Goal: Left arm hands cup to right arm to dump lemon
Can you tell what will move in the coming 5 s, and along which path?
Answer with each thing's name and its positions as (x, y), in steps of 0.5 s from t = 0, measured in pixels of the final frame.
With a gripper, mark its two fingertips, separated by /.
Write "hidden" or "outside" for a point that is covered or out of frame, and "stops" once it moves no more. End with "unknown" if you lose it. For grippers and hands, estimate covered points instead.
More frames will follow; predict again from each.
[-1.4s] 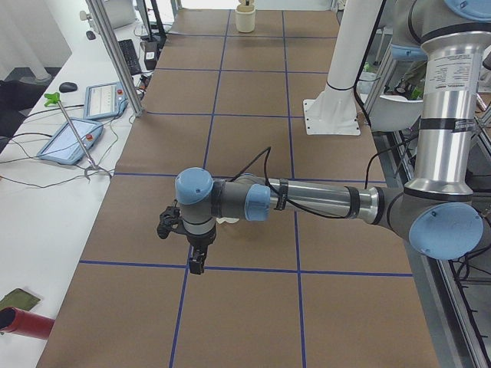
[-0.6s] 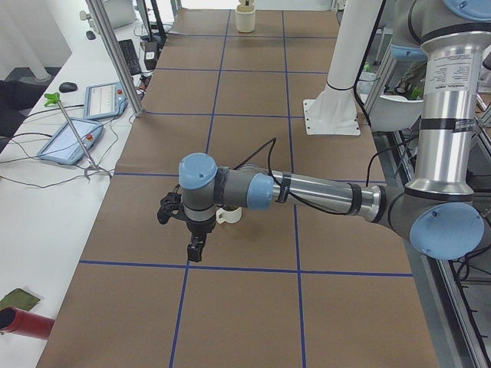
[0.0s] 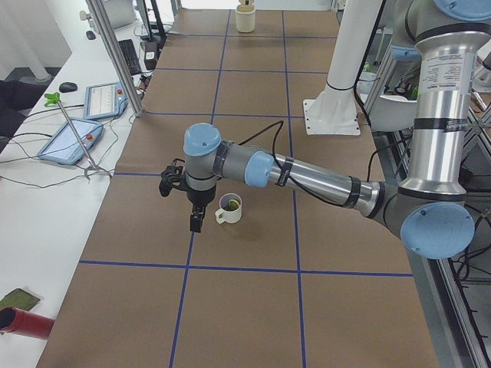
white mug: (229, 209) (229, 209) (229, 209) (229, 209) (229, 209) (229, 209) (226, 201) (219, 180) (211, 159) (207, 137) (206, 113)
robot's left gripper: (197, 230)/(204, 206) (213, 212)/(209, 189) (229, 211)/(222, 192) (234, 219)/(227, 200) (236, 221)/(229, 202) (238, 221)/(233, 205) (237, 216)/(235, 211) (232, 201)/(232, 200) (219, 167)/(219, 166) (207, 131)/(206, 130) (204, 99)/(203, 98)
robot's right gripper: (247, 8)/(246, 3) (247, 8)/(246, 3) (247, 8)/(246, 3) (247, 8)/(246, 3) (247, 8)/(246, 3) (247, 8)/(246, 3) (247, 8)/(246, 3) (247, 8)/(246, 3) (246, 7)/(245, 3) (242, 8)/(241, 5) (231, 15)/(230, 12)

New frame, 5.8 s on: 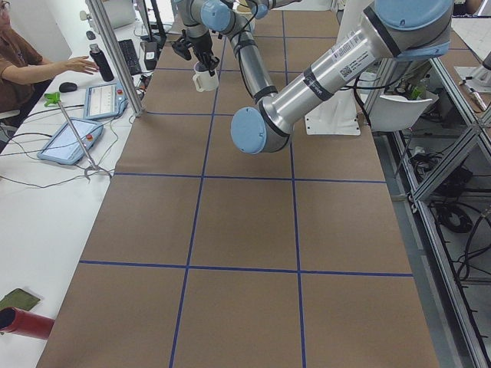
white mug: (206, 77) (205, 74) (206, 70) (207, 67) (212, 64) (218, 63) (220, 61) (222, 59) (224, 58) stops
robot's left gripper: (213, 76)/(212, 75) (211, 73)/(210, 72) (212, 63)/(212, 63) (213, 64)/(213, 63) (218, 64)/(217, 63) (224, 62)/(223, 62) (228, 60)/(228, 59) (229, 57)/(228, 57) (230, 56)/(229, 56) (233, 56)/(232, 56) (235, 55)/(235, 55)
robot's right gripper: (220, 40)/(214, 35) (221, 41)/(212, 37) (228, 52)/(217, 48) (234, 57)/(221, 53) (236, 59)/(223, 55) stops

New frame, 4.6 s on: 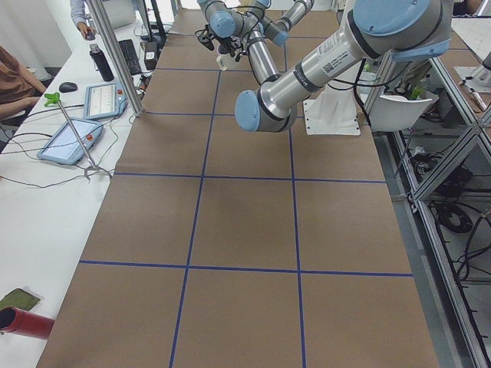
white mug: (228, 57) (228, 57) (228, 57) (229, 57) (229, 57) (229, 57) (229, 57) (225, 52) (220, 41) hidden hidden
robot's left gripper: (234, 56)/(233, 56) (235, 55)/(235, 55) (236, 55)/(235, 55) (236, 55)/(235, 55) (235, 55)/(235, 55) (237, 56)/(234, 54) (240, 57)/(229, 49) (238, 56)/(226, 46) stops
robot's right gripper: (236, 61)/(223, 57) (236, 62)/(223, 57) (236, 61)/(223, 57) (237, 61)/(223, 56) (236, 61)/(224, 57) (236, 61)/(224, 57) (236, 62)/(224, 57) (235, 62)/(224, 58) (224, 49)/(215, 43) (217, 25)/(212, 18) (217, 7)/outside

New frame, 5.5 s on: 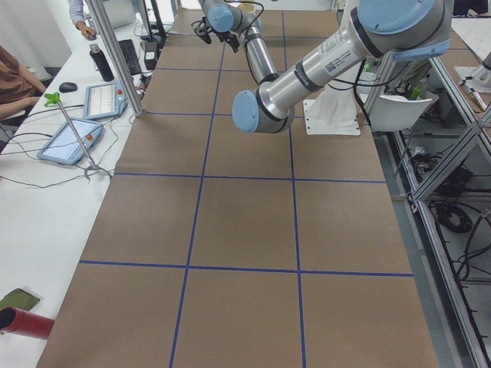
robot's left gripper: (236, 52)/(224, 42) (236, 54)/(223, 44) (235, 57)/(223, 47) (234, 58)/(221, 49) (233, 62)/(220, 52) (231, 62)/(219, 52) (229, 61)/(216, 51) stops
robot's right gripper: (229, 2)/outside outside outside outside outside outside outside outside stops

